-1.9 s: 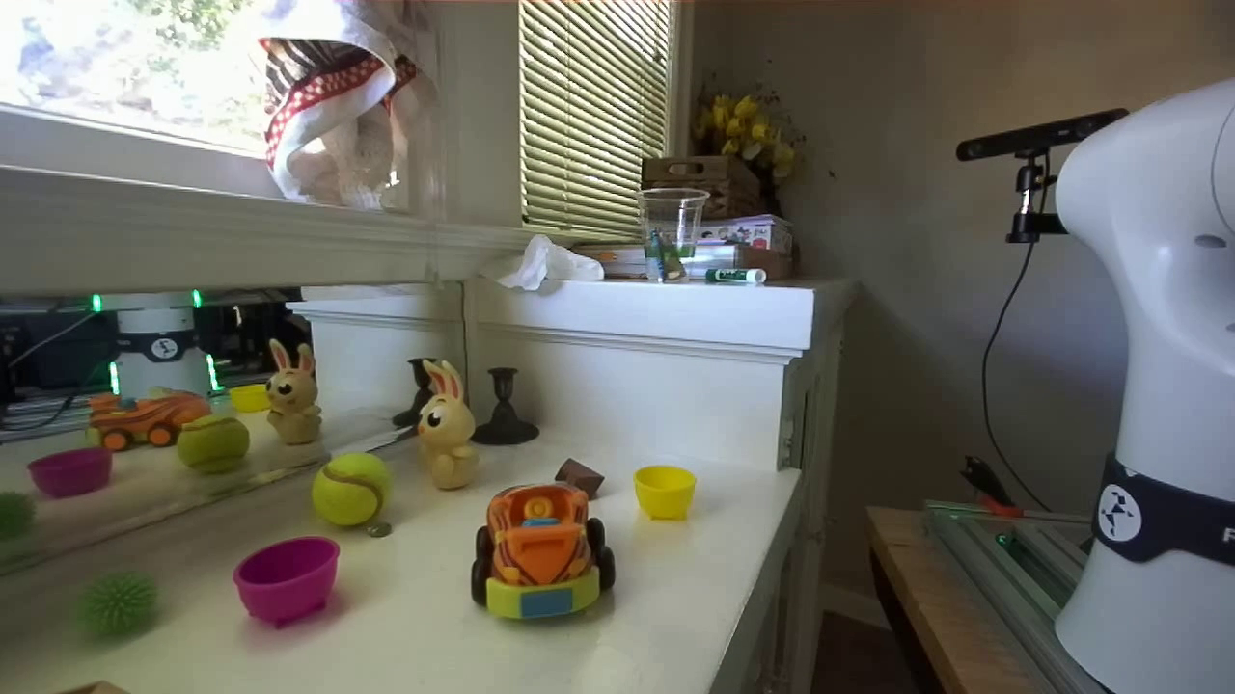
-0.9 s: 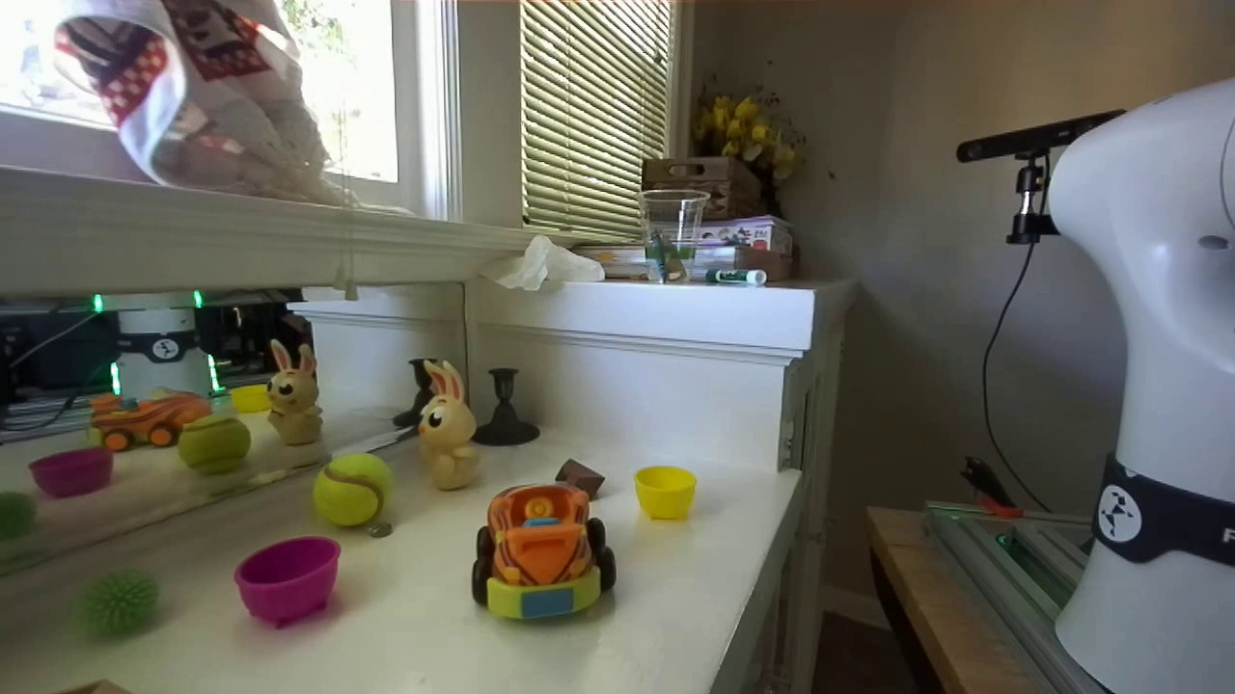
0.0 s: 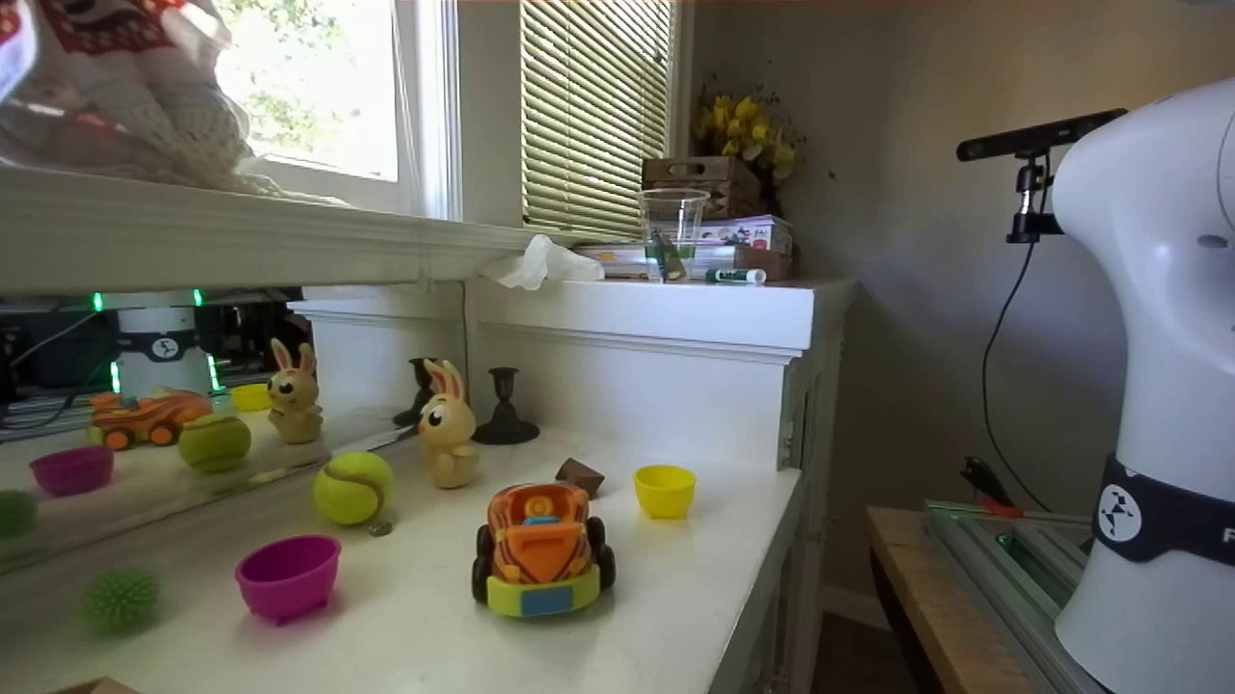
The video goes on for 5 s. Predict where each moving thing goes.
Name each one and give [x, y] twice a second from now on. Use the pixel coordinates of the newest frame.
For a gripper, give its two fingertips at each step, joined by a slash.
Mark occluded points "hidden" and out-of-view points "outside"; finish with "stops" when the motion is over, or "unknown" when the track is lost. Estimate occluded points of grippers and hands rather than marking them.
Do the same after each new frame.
white towel with red pattern: [116, 96] [174, 87] [290, 98] [311, 106] [310, 104] [352, 72] [417, 51] [521, 54] [602, 59] [665, 74] [696, 101]

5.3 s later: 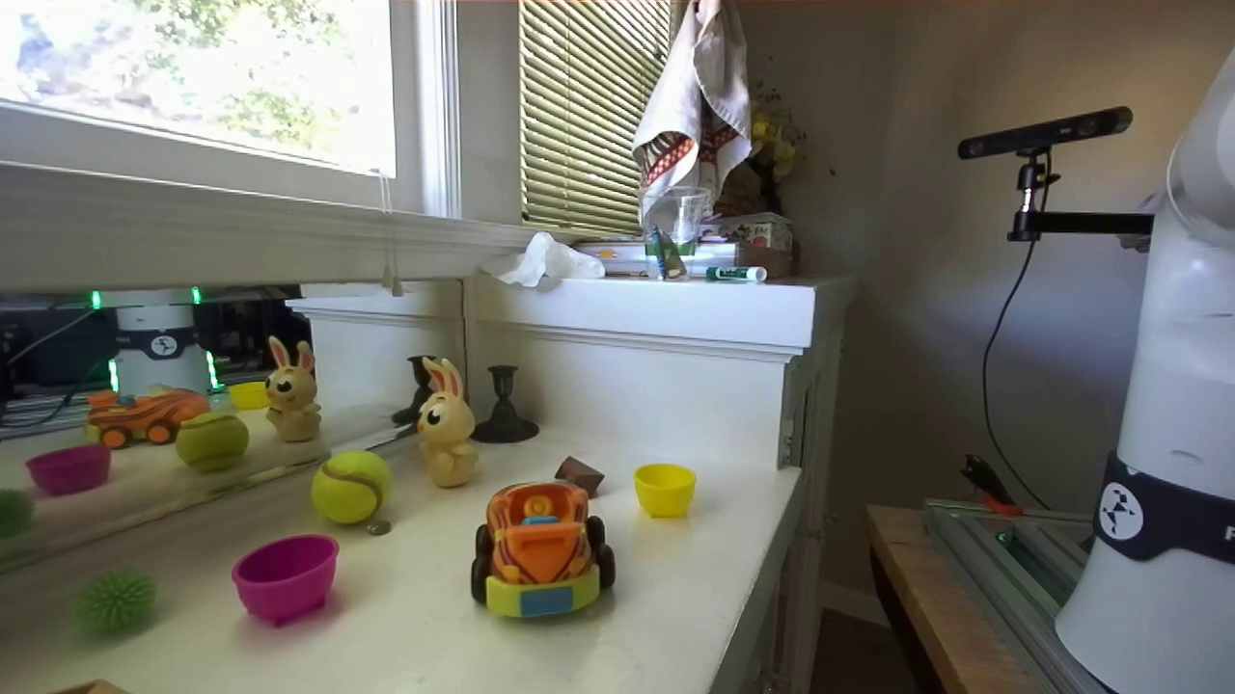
white towel with red pattern: [695, 120] [695, 159] [690, 196] [689, 211] stops
gripper: [702, 20]/[697, 17] [703, 93]/[698, 91] [697, 159]/[693, 157] [689, 207]/[684, 205] [690, 209]/[672, 204] [689, 120]/[643, 99] [645, 49]/[591, 14] [551, 47]/[490, 3] [513, 111]/[456, 87] [476, 155]/[422, 144] [441, 155]/[383, 144]

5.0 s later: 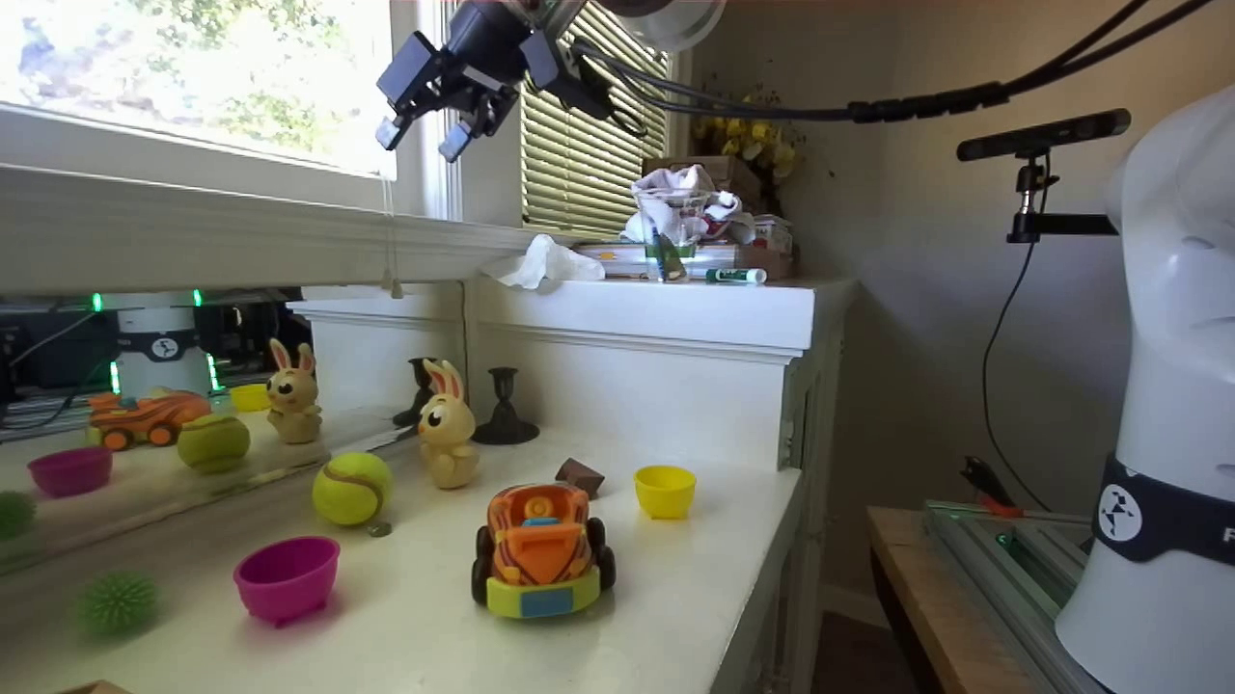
white blind pull cords: [384, 164] [384, 164] [384, 164] [384, 164] [389, 164] [386, 164] [386, 164] [386, 164] [385, 164] [346, 166] [248, 162]
gripper: [441, 155]/[383, 144] [429, 138]/[369, 125] [421, 136]/[373, 126] [396, 138]/[379, 135] [383, 135]/[382, 135] [392, 136]/[367, 131] [410, 129]/[353, 117] [397, 137]/[354, 129] [370, 140]/[361, 138] [350, 135]/[349, 134] [210, 55]/[208, 54]

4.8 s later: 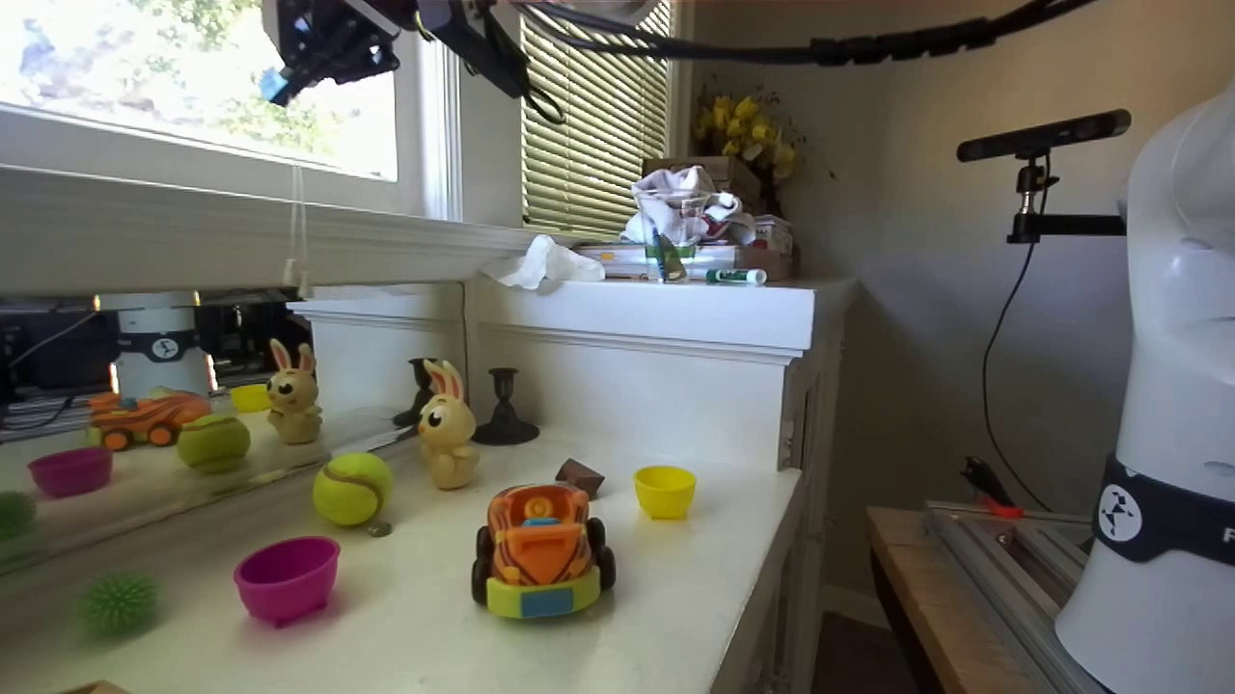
white blind pull cords: [297, 170] [174, 152] [226, 150] [200, 147] [189, 150] [113, 96] hidden hidden hidden hidden hidden
white slatted window blind: hidden hidden hidden hidden hidden hidden hidden hidden [374, 19] [318, 34] [257, 59]
gripper: [270, 95]/[268, 95] outside [171, 2]/[168, 0] outside outside outside outside outside outside outside outside

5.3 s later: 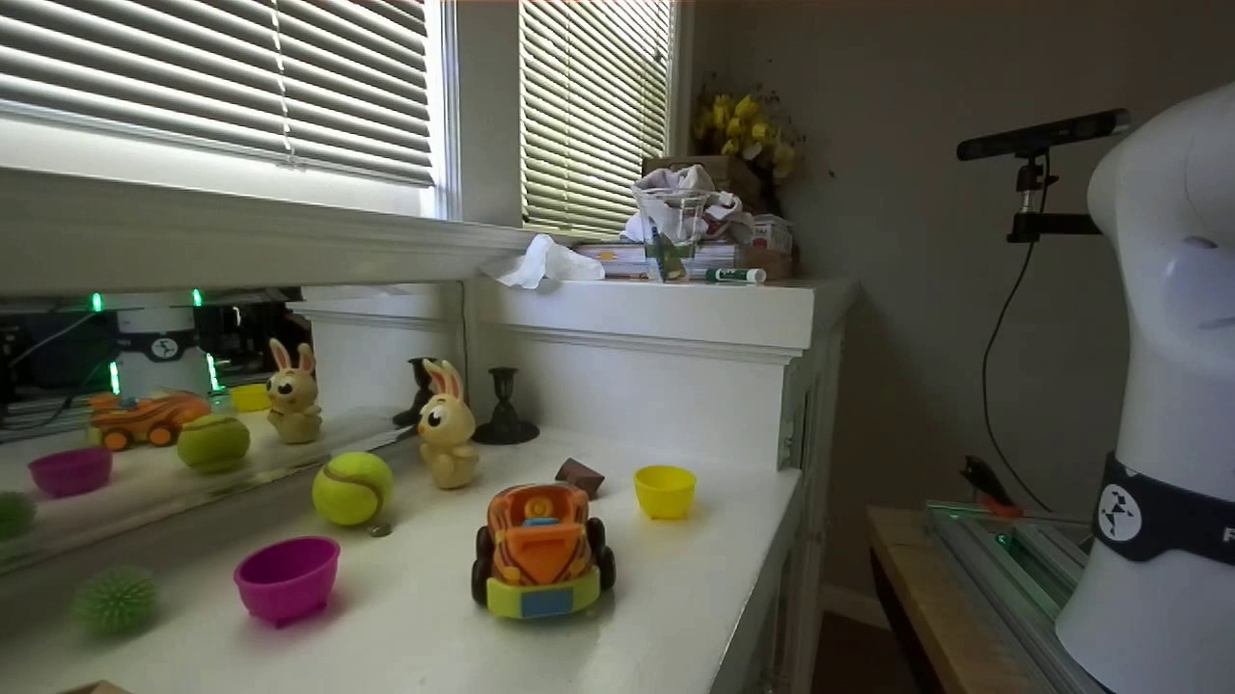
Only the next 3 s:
white slatted window blind: [235, 75] [227, 88] [224, 95] stops

